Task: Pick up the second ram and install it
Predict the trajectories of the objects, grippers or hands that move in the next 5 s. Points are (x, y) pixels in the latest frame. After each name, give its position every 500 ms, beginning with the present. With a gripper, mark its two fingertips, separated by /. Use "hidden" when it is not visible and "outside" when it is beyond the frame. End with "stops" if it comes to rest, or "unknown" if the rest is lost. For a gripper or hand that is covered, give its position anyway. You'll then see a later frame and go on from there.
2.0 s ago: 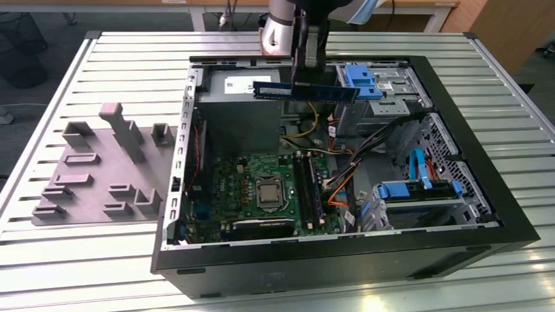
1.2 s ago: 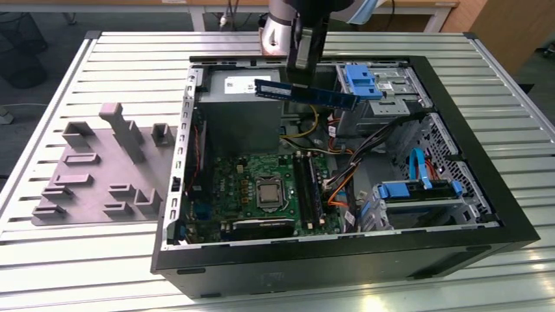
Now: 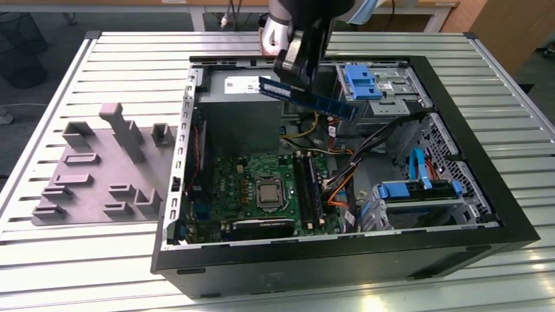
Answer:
blue RAM stick: (306, 98) (306, 100) (306, 101) (306, 103) (306, 105) (305, 106) stops
gripper: (300, 105)/(299, 107) (301, 106)/(299, 108) (301, 107)/(299, 109) (301, 109)/(299, 110) (302, 110)/(300, 112) (302, 112)/(300, 113) (302, 113)/(300, 114) (302, 115)/(300, 116) (302, 116)/(300, 117) stops

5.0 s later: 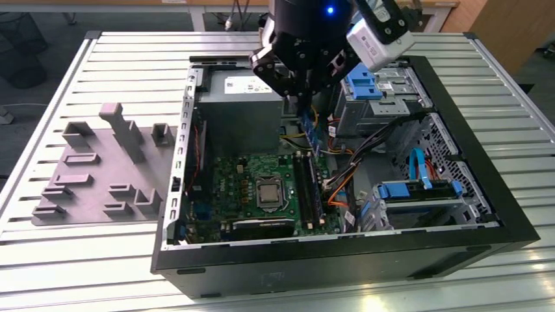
blue RAM stick: (304, 110) (304, 111) (304, 111) (304, 112) (307, 118) (308, 122) (308, 124) (308, 125) (308, 125) (309, 127) (309, 130)
gripper: (302, 119)/(299, 120) (302, 121)/(299, 122) (302, 122)/(299, 122) (303, 123)/(300, 124) (307, 127)/(304, 128) (307, 131)/(305, 132) (307, 132)/(305, 132) (307, 132)/(305, 132) (307, 132)/(305, 132) (308, 134)/(305, 134) (307, 138)/(305, 138)

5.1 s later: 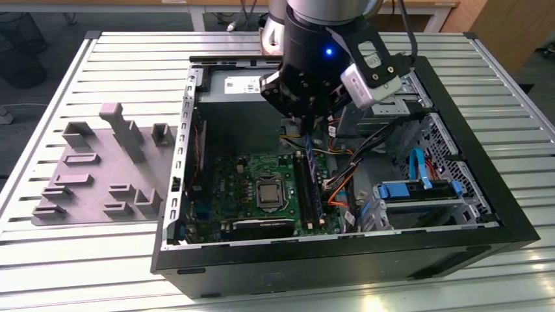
blue RAM stick: (309, 131) (308, 134) (308, 136) (310, 138) (310, 142) (310, 146) (310, 150) (310, 154) (310, 157) (310, 161) (310, 162)
gripper: (307, 138)/(304, 139) (306, 141)/(304, 141) (307, 141)/(304, 141) (308, 142)/(306, 142) (308, 145)/(305, 145) (307, 150)/(305, 150) (308, 153)/(306, 154) (309, 156)/(307, 157) (310, 160)/(307, 160) stops

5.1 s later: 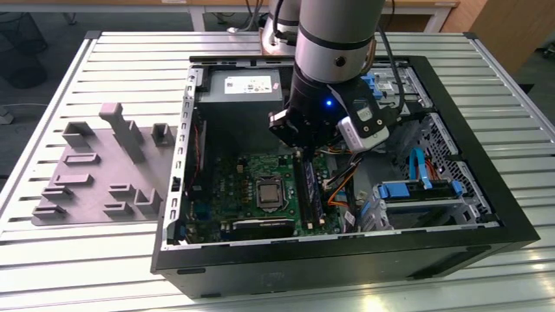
blue RAM stick: (310, 162) (310, 163) (310, 164) (310, 166) (310, 169) (310, 172) (310, 172) (310, 174) stops
gripper: (309, 163)/(307, 163) (309, 163)/(307, 164) (310, 165)/(307, 165) (310, 168)/(307, 168) (309, 171)/(307, 171) (309, 172)/(307, 172) (310, 172)/(307, 172) (310, 174)/(308, 174) stops

